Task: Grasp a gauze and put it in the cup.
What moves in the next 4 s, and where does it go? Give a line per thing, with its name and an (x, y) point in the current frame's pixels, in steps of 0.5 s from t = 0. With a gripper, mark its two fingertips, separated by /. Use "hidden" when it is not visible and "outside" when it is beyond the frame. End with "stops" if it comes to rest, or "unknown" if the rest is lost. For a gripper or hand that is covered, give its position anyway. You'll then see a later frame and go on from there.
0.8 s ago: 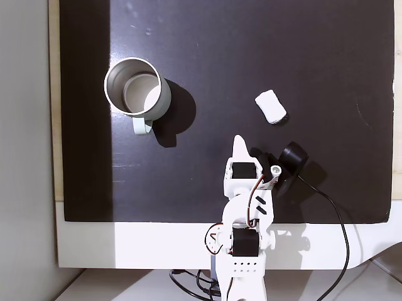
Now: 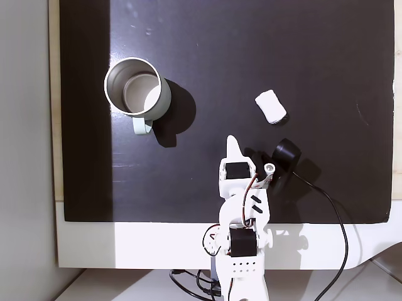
gripper: (234, 137)/(234, 137) (253, 134)/(253, 134) (270, 121)/(289, 108) (268, 115)/(290, 96) (264, 115)/(280, 101) (266, 114)/(269, 111) (243, 94)/(246, 90) (168, 87)/(168, 82) (133, 96)/(132, 91)

